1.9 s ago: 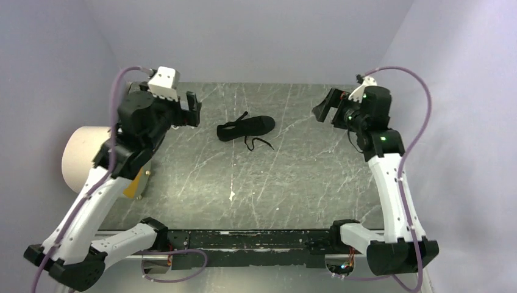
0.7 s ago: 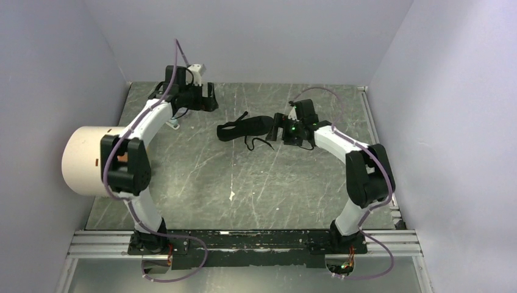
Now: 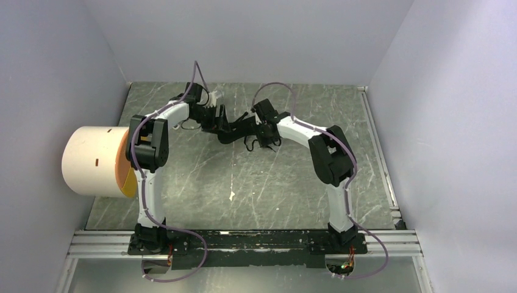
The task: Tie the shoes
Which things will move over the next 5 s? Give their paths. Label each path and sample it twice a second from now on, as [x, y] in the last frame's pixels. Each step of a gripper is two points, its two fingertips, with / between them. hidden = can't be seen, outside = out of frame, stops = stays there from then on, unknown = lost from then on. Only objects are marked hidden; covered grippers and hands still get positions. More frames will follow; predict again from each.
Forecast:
black lace-up shoe: [246, 129] [254, 146] [260, 158] stops
robot's left gripper: [221, 133]/[232, 132] [236, 161]/[242, 159] [244, 181]/[257, 179] [234, 139]/[251, 144] [226, 143]/[242, 142] [234, 141]/[244, 140] [232, 147]/[232, 147] [224, 148]/[224, 148] [207, 158]/[221, 160] [242, 163]/[248, 169] [246, 165]/[248, 167]
robot's right gripper: [261, 146]/[266, 144] [278, 163]/[278, 163] [287, 170]/[288, 170] [297, 169]/[297, 169] [294, 164]/[294, 164] [295, 164]/[295, 164] [300, 159]/[300, 159] [298, 148]/[298, 149] [299, 151]/[299, 151] [299, 153]/[299, 153] [304, 165]/[304, 165]

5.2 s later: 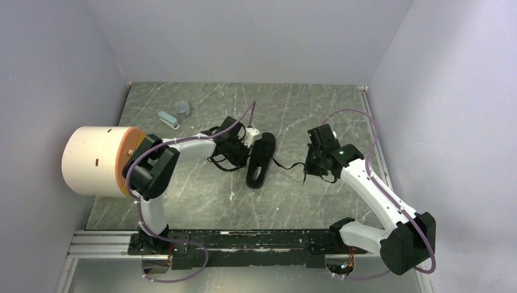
robot's left gripper: [246, 164]/[246, 165] [245, 157]/[245, 157] [247, 153]/[247, 153] [250, 153]/[250, 153] [251, 154]/[251, 154] [248, 155]/[248, 155] [246, 151]/[246, 151] [252, 149]/[252, 149] [255, 150]/[256, 150] [260, 150]/[261, 151] [260, 149]/[264, 154]
robot's right gripper: [306, 171]/[306, 171] [306, 177]/[308, 178] [303, 178]/[316, 181] [305, 167]/[320, 171] [301, 163]/[319, 166] [282, 173]/[295, 166] [280, 171]/[282, 170] [275, 158]/[275, 158] [269, 149]/[269, 149] [267, 145]/[267, 145] [266, 144]/[266, 144]

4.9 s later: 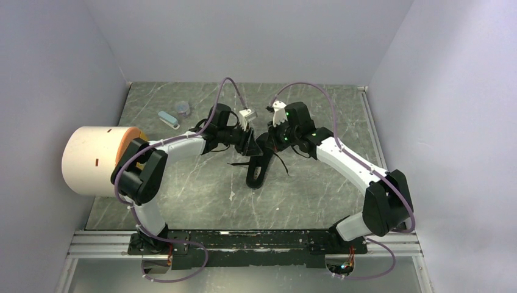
robot's left gripper: [260, 150]/[263, 154] [263, 151]/[264, 152] [262, 152]/[262, 152] [260, 151]/[260, 151] [260, 151]/[260, 151] [257, 149]/[257, 149] [254, 150]/[254, 150] [253, 151]/[253, 151] [253, 155]/[253, 155] [254, 150]/[254, 150] [253, 150]/[253, 150]
robot's right gripper: [266, 144]/[266, 144] [265, 145]/[265, 145] [284, 160]/[297, 160] [283, 167]/[294, 168] [289, 158]/[289, 158] [258, 120]/[258, 120] [268, 133]/[280, 134] [264, 158]/[277, 162] [262, 140]/[272, 146] [262, 149]/[272, 151] [243, 166]/[251, 165]

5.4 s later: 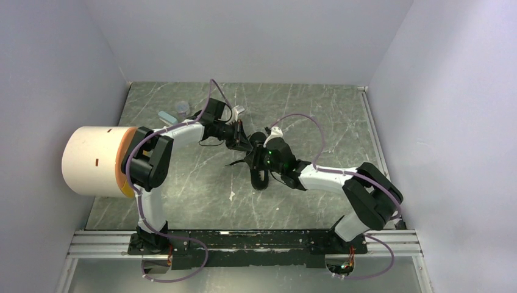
robot's right gripper: [245, 158]/[252, 158] [241, 154]/[249, 154] [243, 156]/[243, 156] [254, 164]/[254, 164] [264, 156]/[264, 156] [278, 142]/[287, 141] [272, 164]/[279, 164] [264, 168]/[269, 168] [269, 163]/[269, 163] [260, 142]/[260, 142] [253, 148]/[253, 148]

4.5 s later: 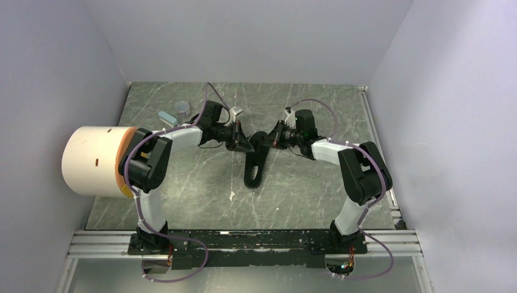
robot's right gripper: [260, 142]/[260, 142] [253, 148]/[253, 148] [252, 155]/[252, 155] [256, 153]/[256, 153] [253, 143]/[253, 143] [256, 146]/[256, 146] [259, 141]/[260, 141] [255, 144]/[255, 144] [256, 151]/[256, 151] [260, 145]/[260, 145] [258, 144]/[258, 144]

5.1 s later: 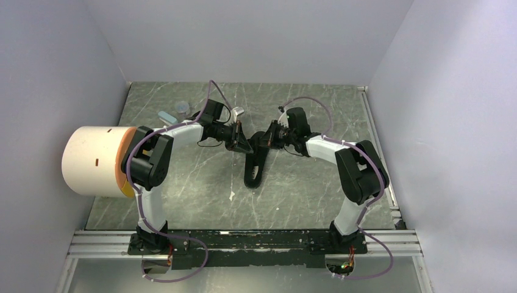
robot's left gripper: [253, 152]/[253, 152] [253, 152]/[253, 152] [254, 149]/[254, 149] [234, 148]/[245, 145] [240, 165]/[245, 163] [248, 166]/[250, 165] [249, 166]/[249, 166] [245, 167]/[245, 167] [251, 165]/[251, 165] [255, 164]/[255, 164] [239, 144]/[247, 146]
robot's right gripper: [256, 144]/[256, 144] [255, 150]/[255, 150] [252, 152]/[252, 152] [251, 155]/[252, 155] [251, 155]/[252, 155] [251, 154]/[251, 154] [252, 154]/[252, 154] [263, 153]/[270, 156] [245, 159]/[254, 163] [248, 162]/[249, 162] [277, 164]/[277, 164]

